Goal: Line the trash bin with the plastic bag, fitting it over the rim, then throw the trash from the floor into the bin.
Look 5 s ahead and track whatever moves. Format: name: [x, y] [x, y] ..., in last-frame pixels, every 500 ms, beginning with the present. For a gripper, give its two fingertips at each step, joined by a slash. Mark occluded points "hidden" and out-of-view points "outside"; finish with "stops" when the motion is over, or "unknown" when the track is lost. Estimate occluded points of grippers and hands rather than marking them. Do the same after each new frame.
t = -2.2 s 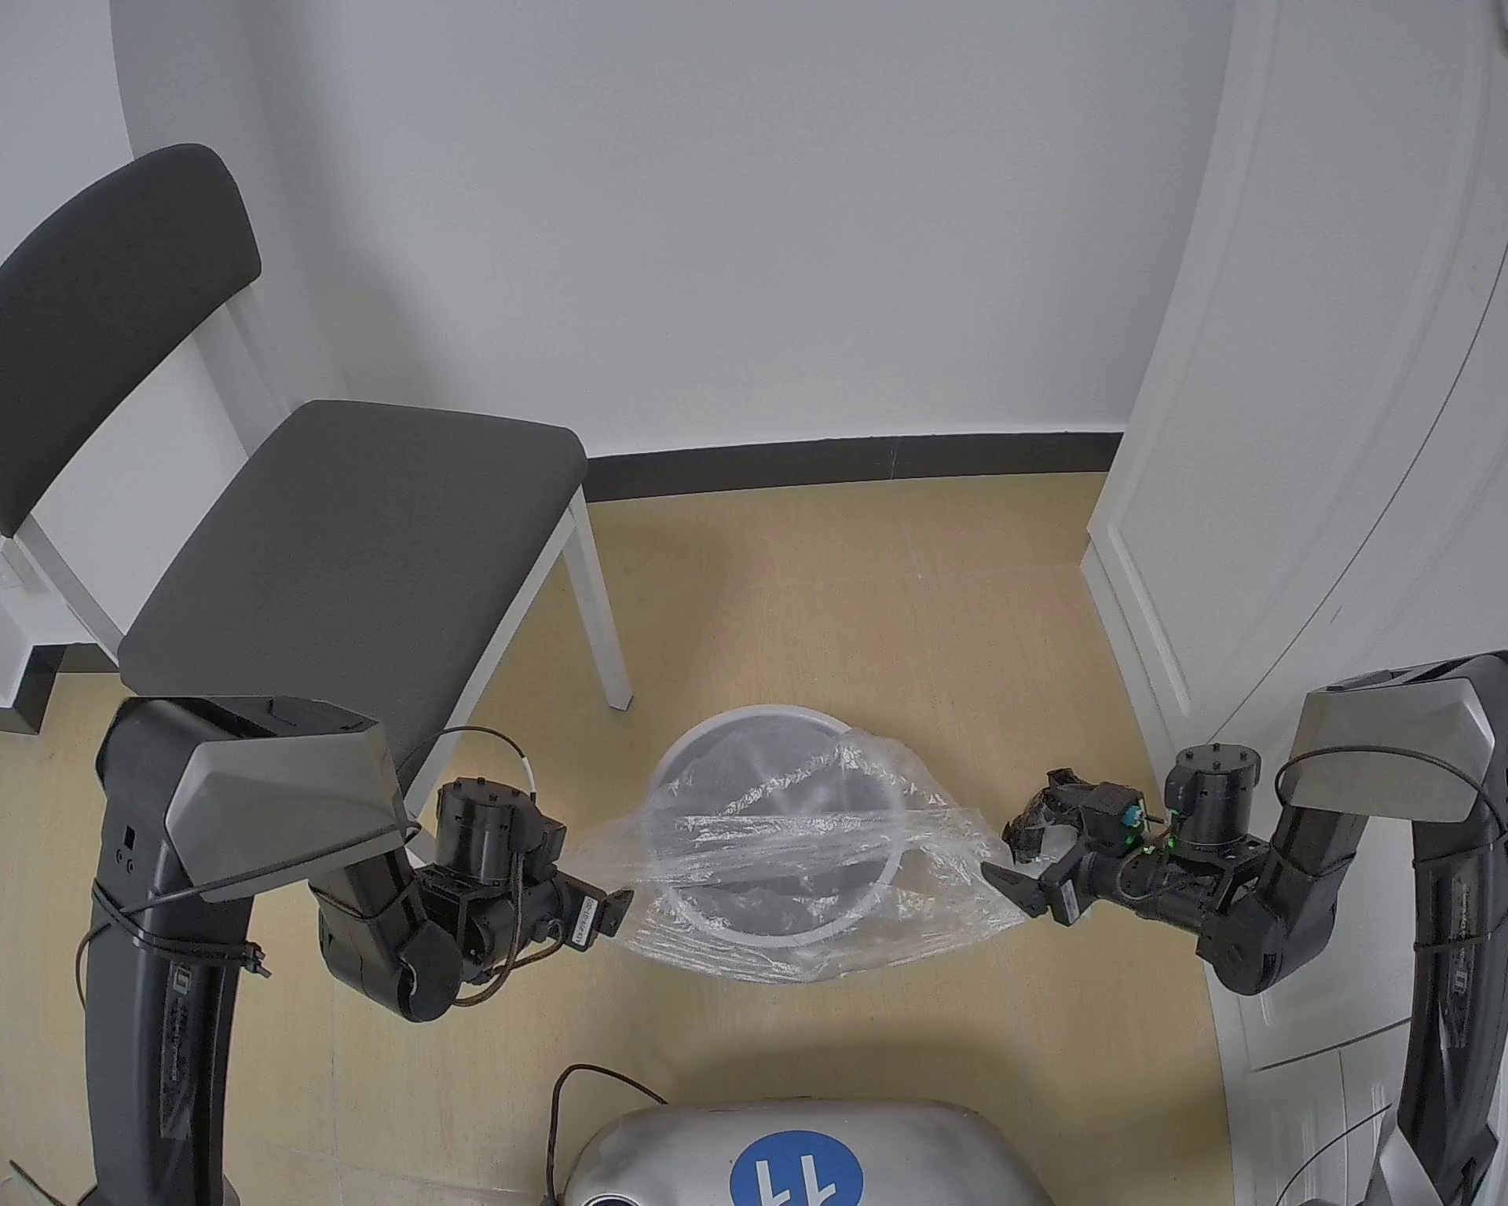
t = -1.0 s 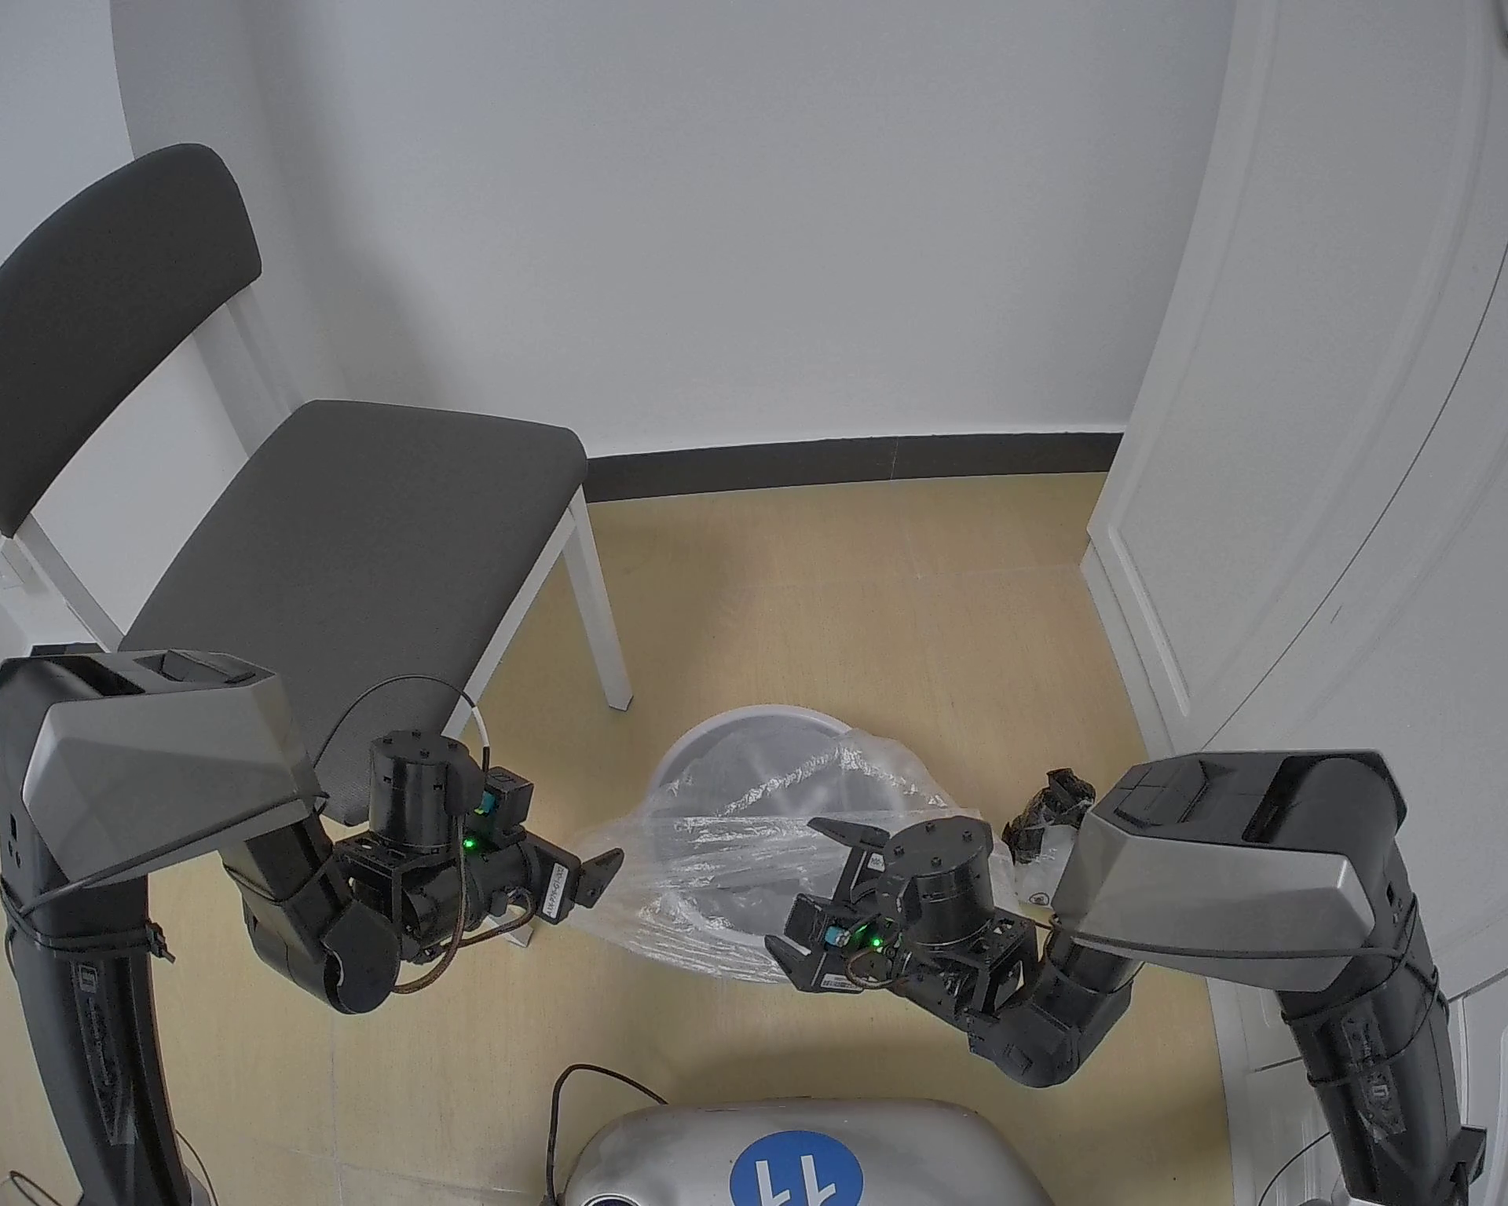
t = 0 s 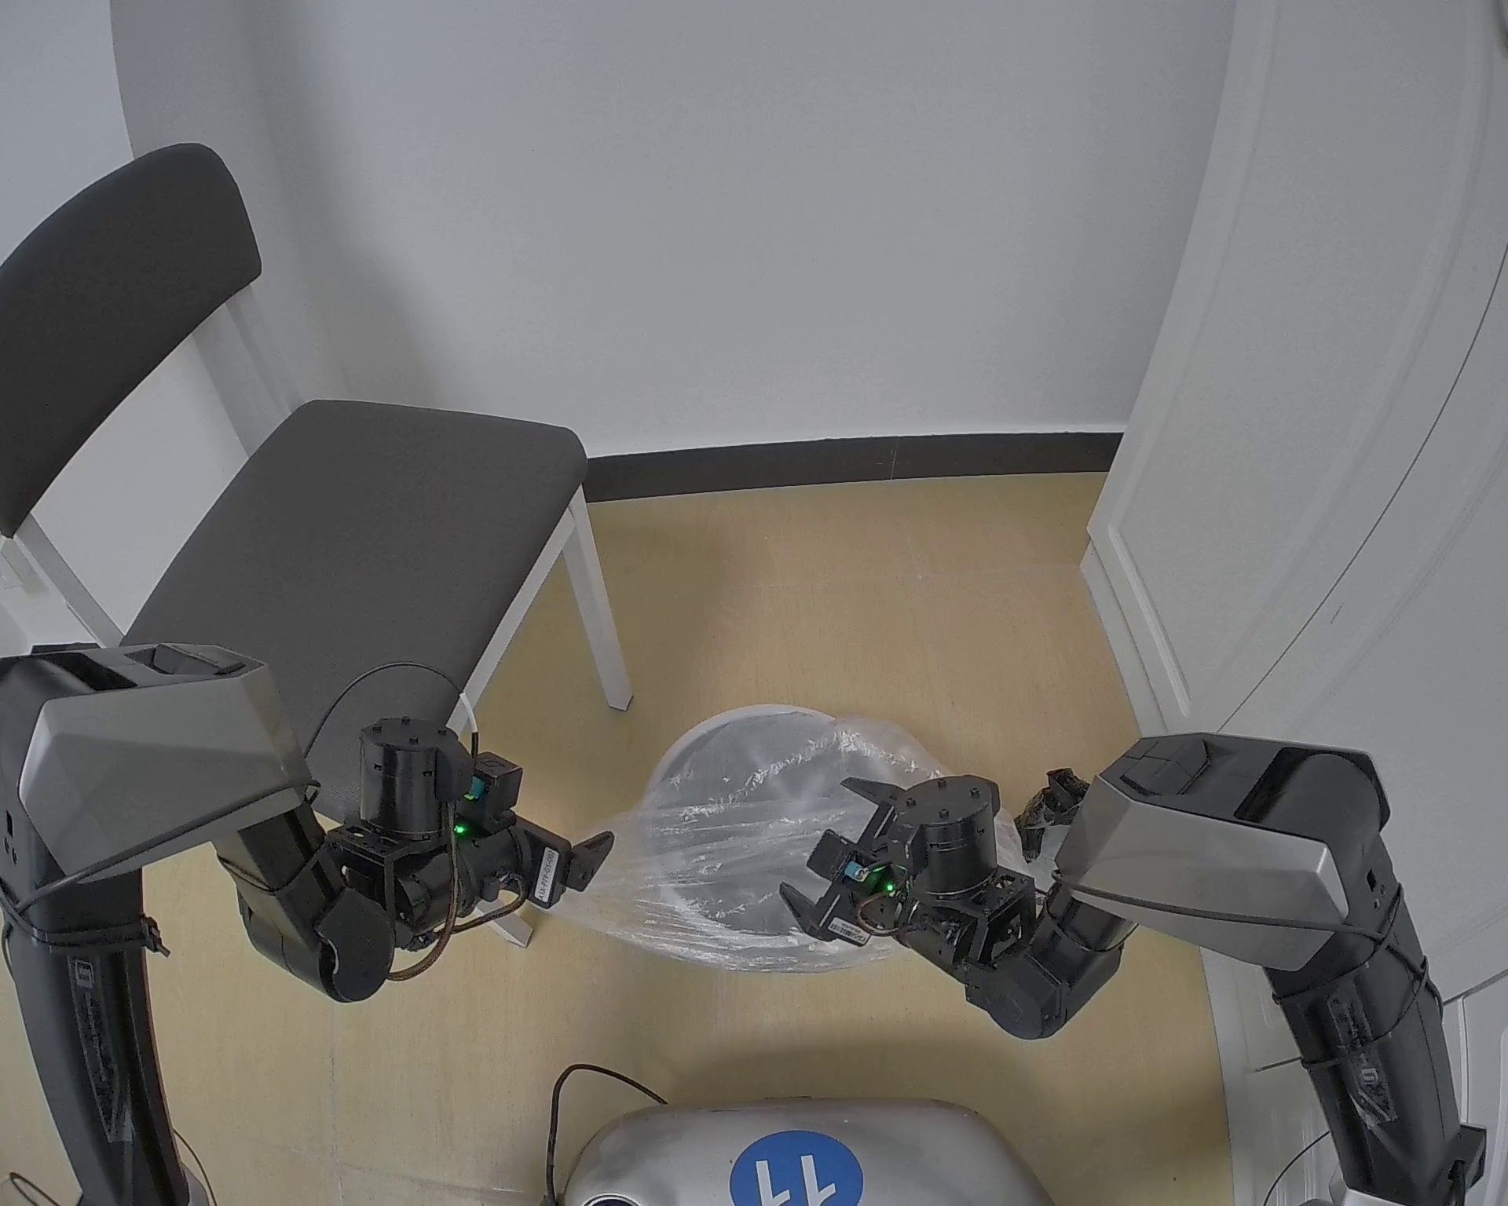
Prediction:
robot's right gripper: [789, 885]/[847, 788] [782, 863]/[845, 766] [775, 856]/[830, 776] [789, 838]/[792, 834] [769, 826]/[773, 822] [784, 741]/[789, 737] [794, 689]/[799, 685] [803, 740]/[807, 736] [781, 776]/[784, 772] [764, 838]/[767, 835] [759, 798]/[762, 794]

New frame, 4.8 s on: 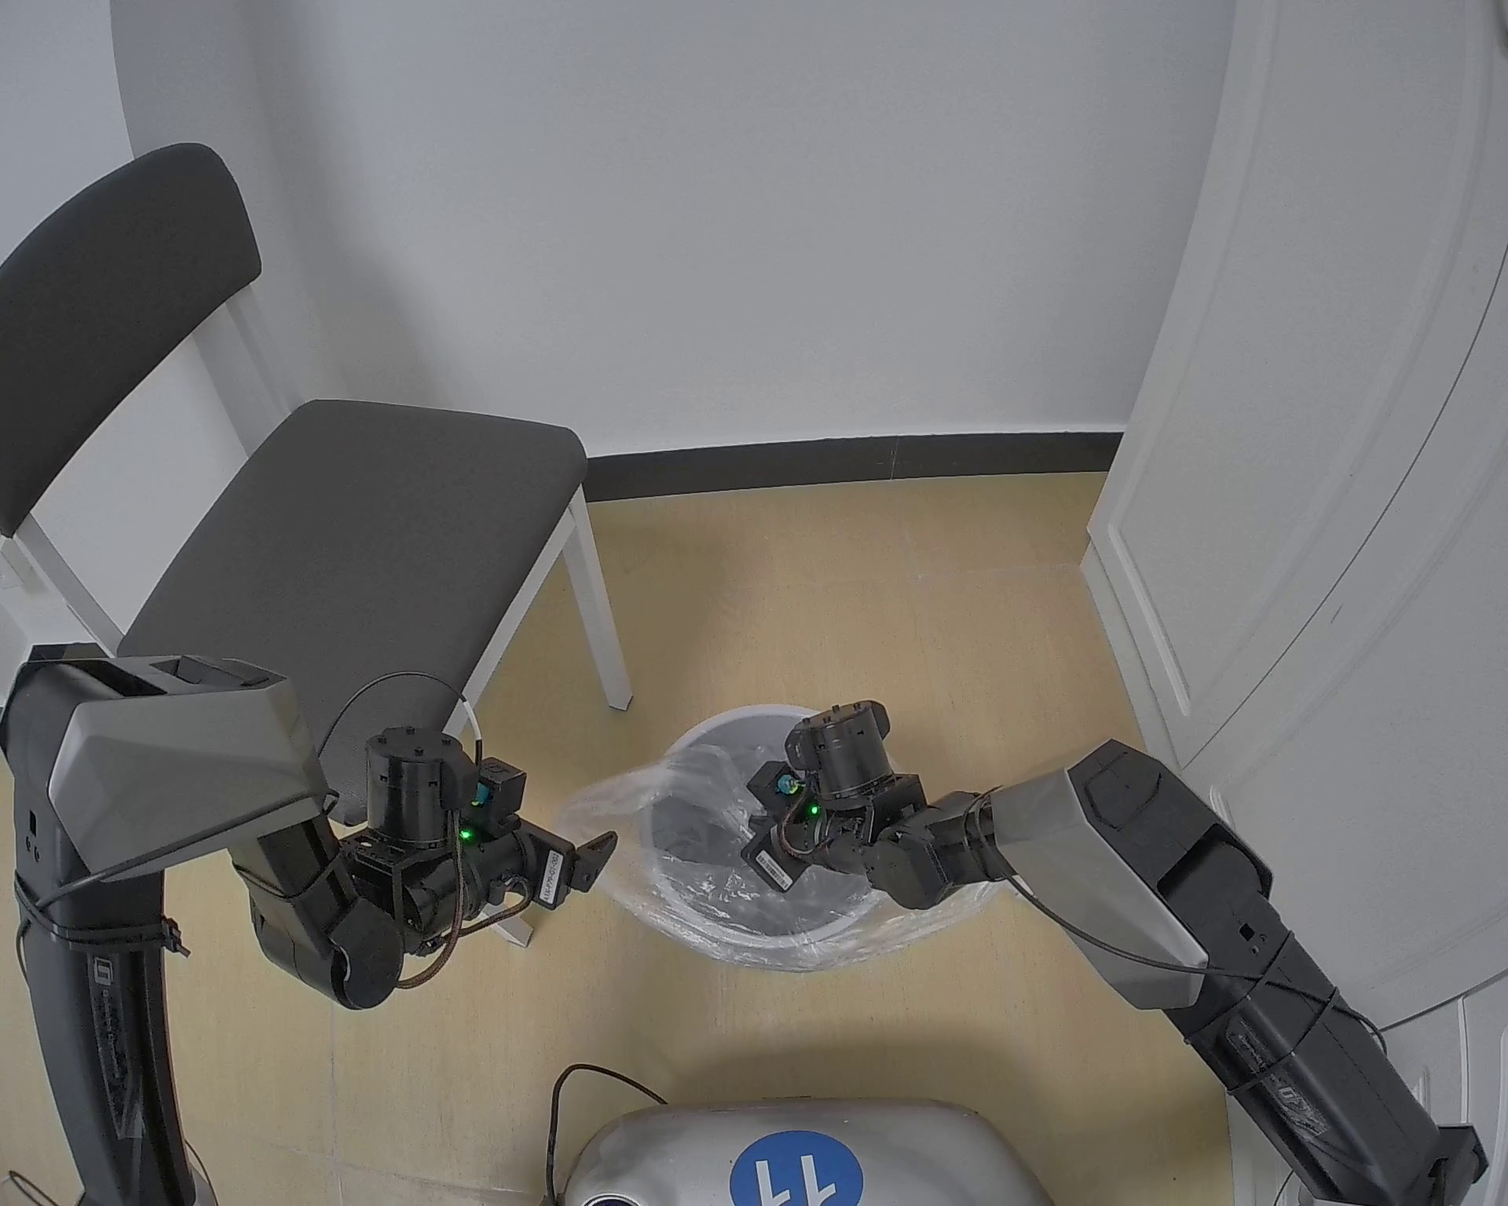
clear plastic bag: [778, 855] [778, 845] [783, 826] [792, 814] [801, 803] [794, 808] [789, 810] [789, 806] [787, 773] [793, 795] [799, 818]
gray trash bin with white rim: [773, 827] [773, 827] [773, 827] [773, 827] [773, 827] [773, 827] [773, 827] [773, 822] [768, 789] [770, 808] [772, 826]
robot's left gripper: [509, 795]/[608, 842] [502, 790]/[602, 836] [501, 789]/[601, 835] [503, 792]/[602, 838] [505, 785]/[604, 830] [504, 784]/[604, 829] [504, 780]/[605, 826] [516, 753]/[622, 798] [547, 750]/[654, 784] [576, 721]/[690, 740] [594, 721]/[708, 740]
robot's right gripper: [755, 821]/[758, 817] [757, 766]/[761, 763] [796, 689]/[801, 688] [841, 643]/[845, 642] [840, 631]/[852, 629] [810, 669]/[901, 633] [867, 764]/[960, 710] [966, 741]/[1078, 705] [1028, 657]/[1131, 641] [963, 707]/[1060, 690] [949, 727]/[1046, 708]

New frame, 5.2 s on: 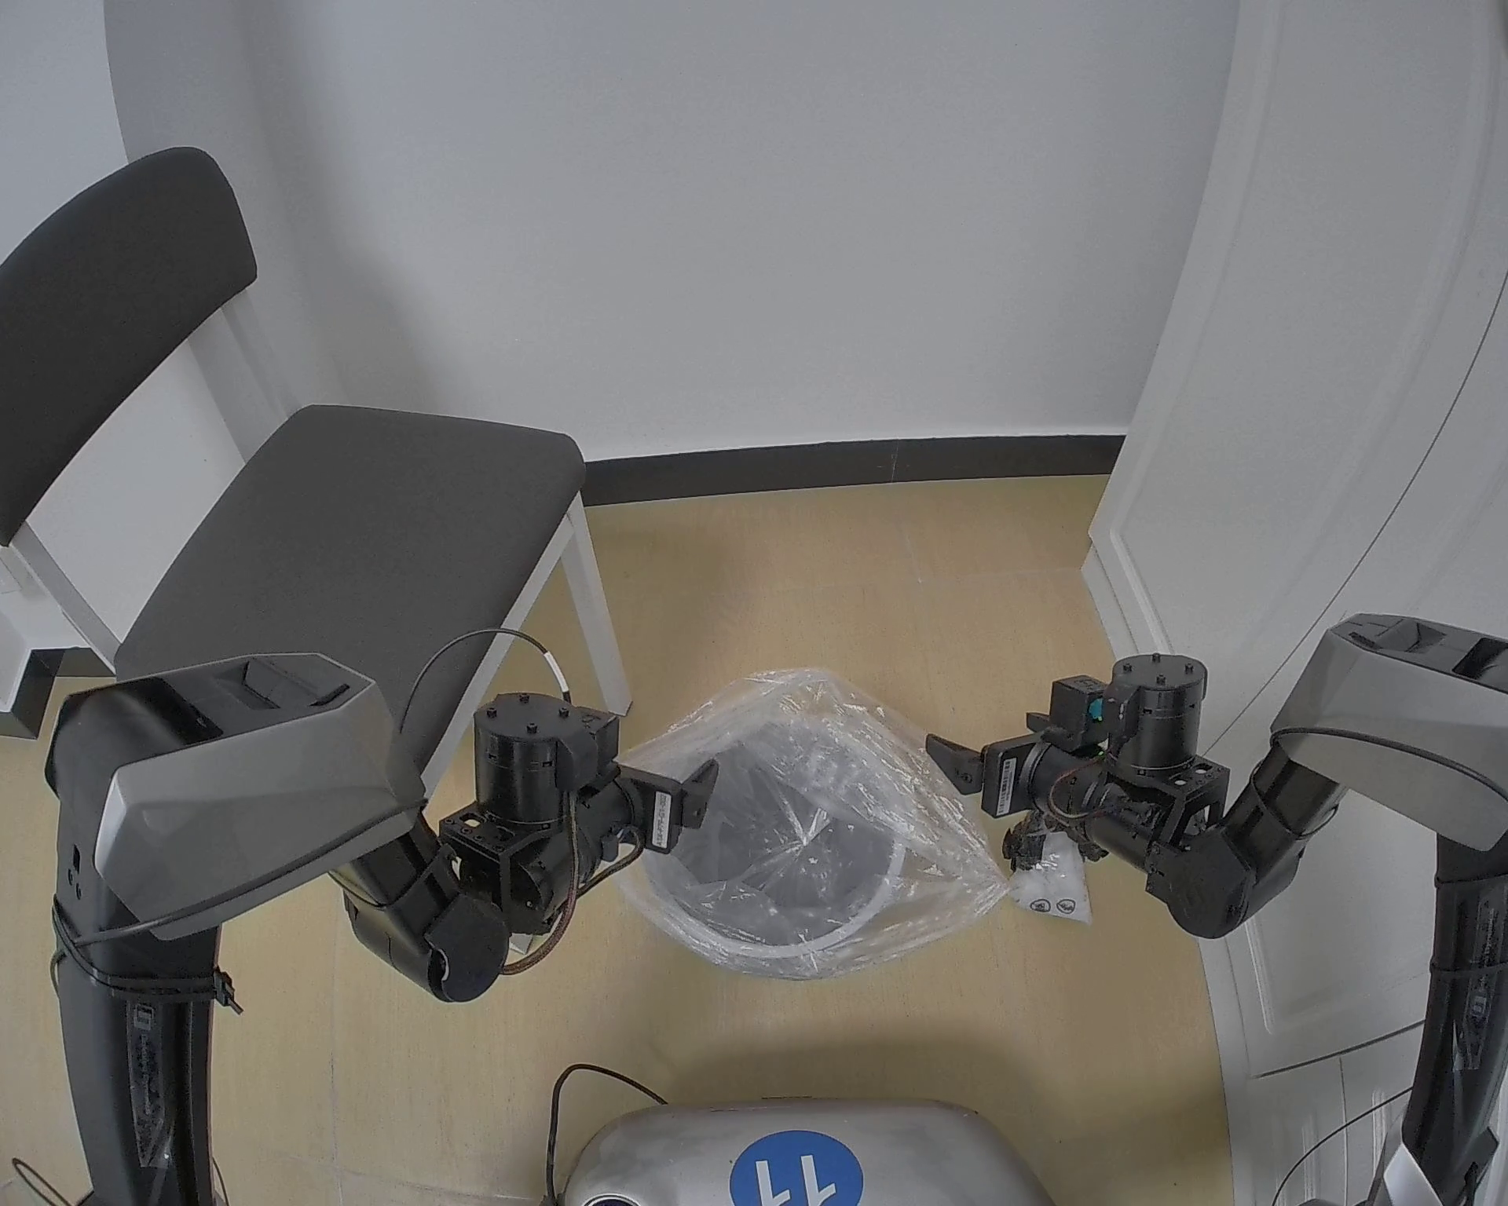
clear plastic bag: [801, 827] [800, 822] [799, 817] [795, 821] [789, 835] [778, 842] [773, 843] [769, 843] [769, 842] [772, 835] [775, 829]
robot's left gripper: [595, 742]/[707, 771] [588, 732]/[694, 762] [581, 678]/[683, 698] [579, 679]/[677, 695] [558, 711]/[653, 728] [538, 737]/[630, 753] [526, 745]/[623, 757] [523, 761]/[628, 771] [527, 765]/[633, 775] [527, 763]/[633, 773] [521, 757]/[624, 765]
robot's right gripper: [934, 741]/[1028, 720] [890, 795]/[981, 773] [895, 781]/[982, 766] [891, 732]/[973, 732] [889, 753]/[970, 753] [891, 764]/[971, 764] [886, 737]/[971, 736] [818, 820]/[911, 794] [838, 801]/[933, 776] [840, 719]/[936, 712] [858, 697]/[949, 697]

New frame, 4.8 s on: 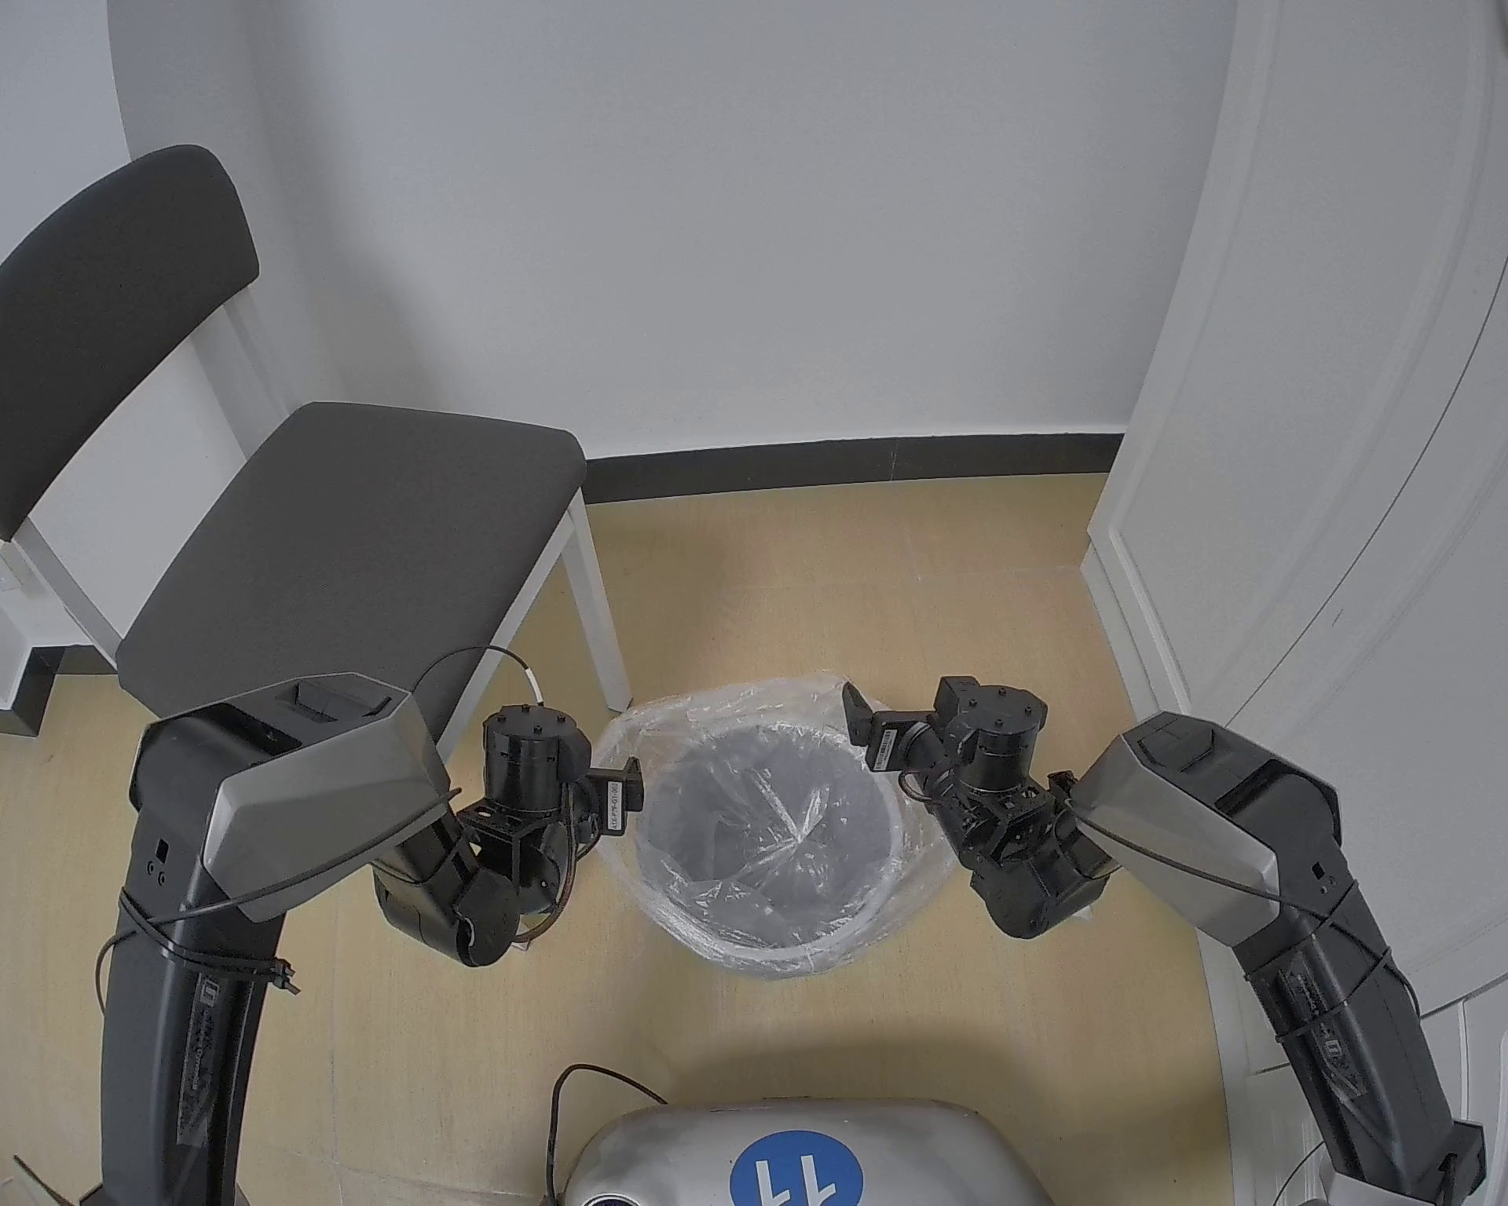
robot's left gripper: [524, 761]/[628, 769] [514, 754]/[615, 759] [514, 759]/[612, 763] [511, 766]/[608, 769] [518, 758]/[613, 755] [513, 761]/[606, 755] [502, 774]/[595, 770] [497, 778]/[591, 779] [507, 768]/[600, 777] [531, 756]/[618, 780] [521, 745]/[603, 772]
robot's right gripper: [852, 688]/[946, 687] [859, 704]/[950, 704] [885, 705]/[977, 698] [900, 731]/[989, 722] [887, 723]/[972, 723] [890, 749]/[972, 751] [892, 760]/[974, 762] [911, 729]/[996, 730] [947, 800]/[1030, 785] [939, 838]/[1017, 820] [921, 808]/[996, 785]

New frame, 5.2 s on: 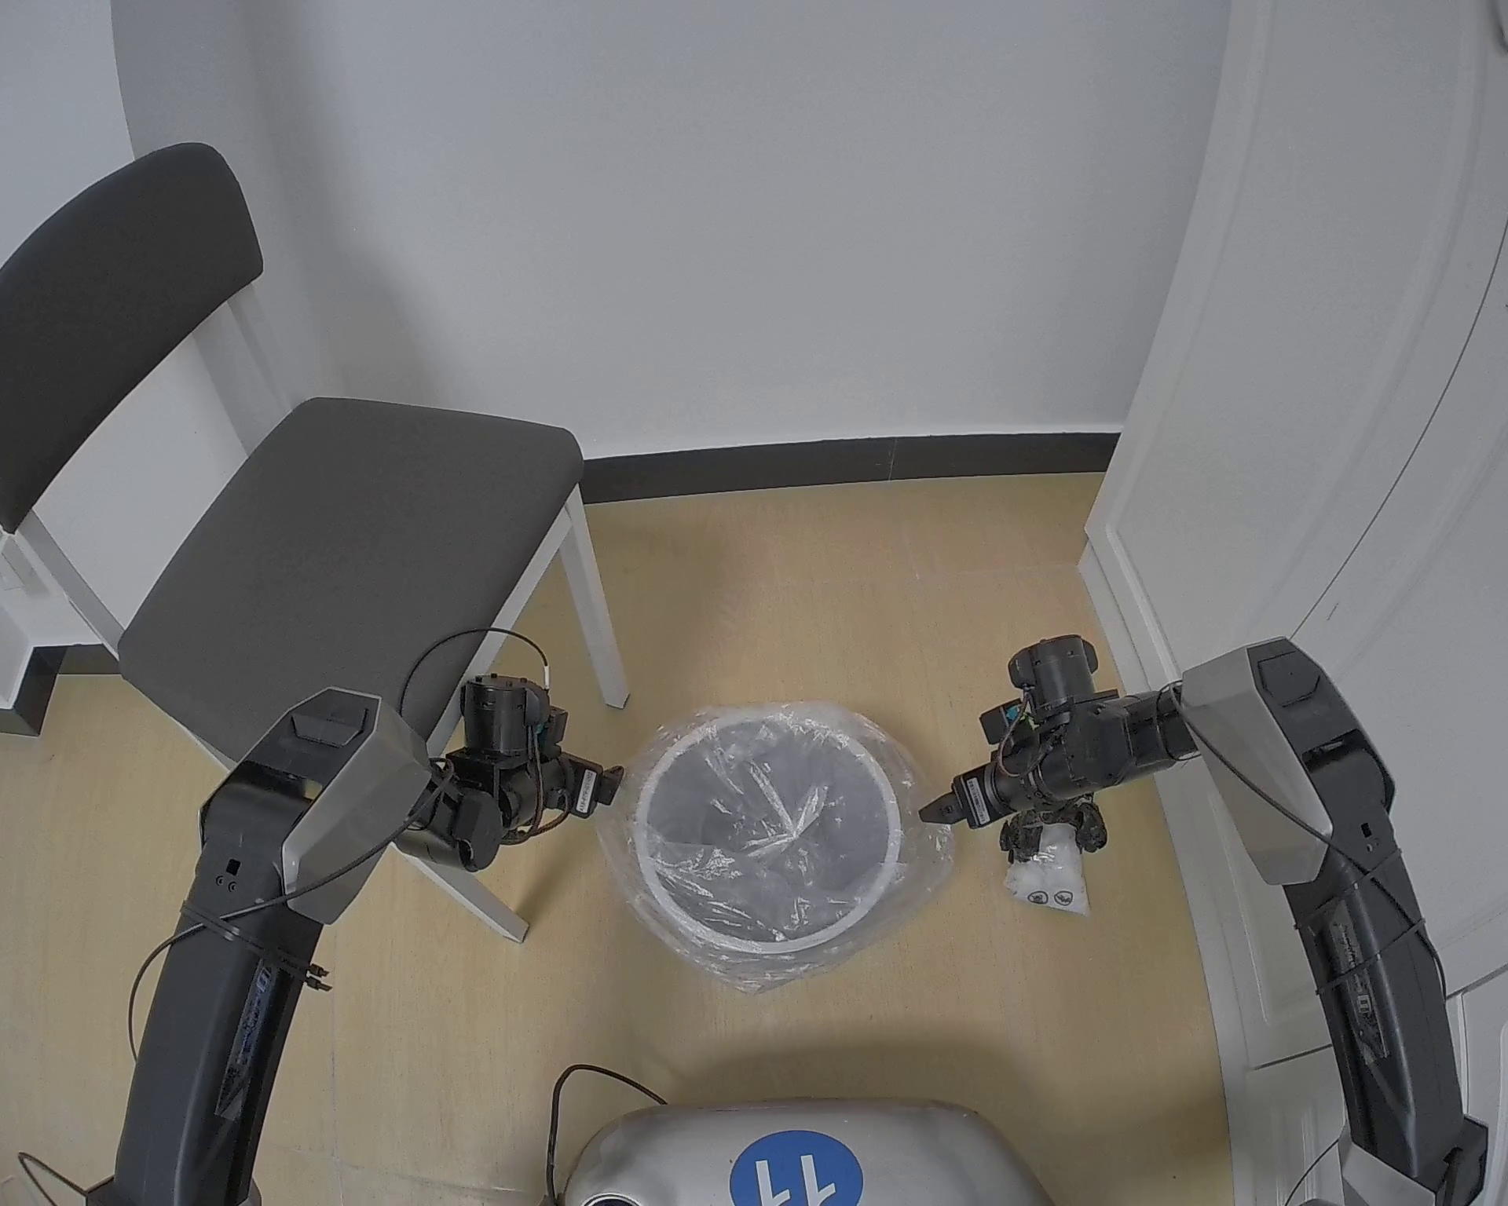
robot's left gripper: [520, 747]/[601, 775] [523, 762]/[605, 791] [572, 780]/[665, 813] [573, 760]/[662, 798] [557, 751]/[636, 800] [548, 764]/[620, 820] [540, 757]/[618, 817] [535, 705]/[621, 767] [587, 684]/[695, 729] [570, 648]/[691, 690] [506, 586]/[634, 622]
robot's right gripper: [927, 814]/[998, 783] [933, 844]/[1002, 809] [951, 846]/[1024, 809] [938, 839]/[1011, 802] [920, 843]/[990, 805] [919, 851]/[988, 813] [946, 855]/[1019, 814] [895, 835]/[977, 782] [778, 868]/[859, 805] [730, 893]/[807, 828] [739, 885]/[743, 882]

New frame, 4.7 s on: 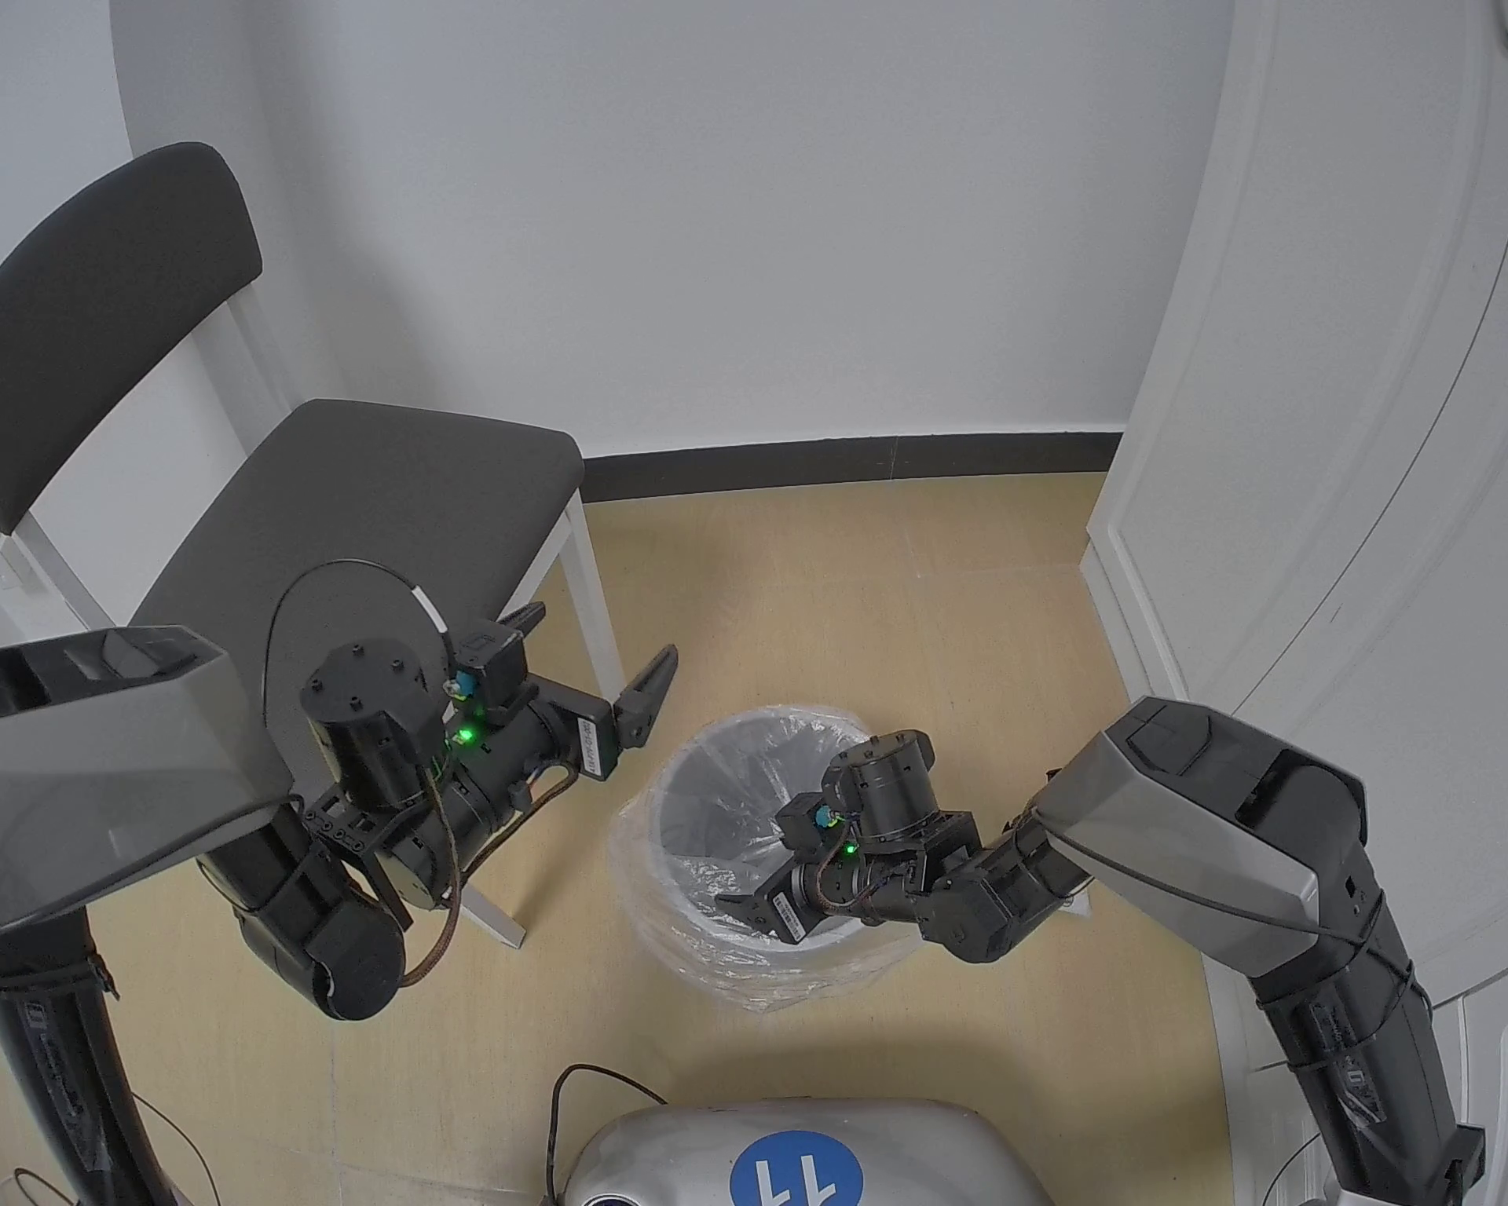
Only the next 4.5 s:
clear plastic bag: [782, 855] [782, 856] [782, 857] [788, 841] [796, 837] [802, 835] [807, 824] stops
gray trash bin with white rim: [782, 829] [782, 829] [782, 829] [789, 815] [794, 806] stops
robot's left gripper: [541, 619]/[666, 658] [494, 572]/[623, 605] [488, 580]/[614, 612] [491, 591]/[615, 623] [488, 590]/[611, 621] [488, 591]/[611, 622] [487, 596]/[611, 629] [477, 590]/[606, 627] [445, 552]/[581, 594] [444, 549]/[583, 595]
robot's right gripper: [724, 899]/[786, 843] [731, 893]/[735, 889] [702, 947]/[705, 944] [731, 943]/[735, 939] [741, 946]/[744, 942] [718, 994]/[771, 927] [723, 1027]/[784, 943] [778, 1017]/[853, 921] [946, 906]/[1030, 822] [945, 814]/[1015, 744]

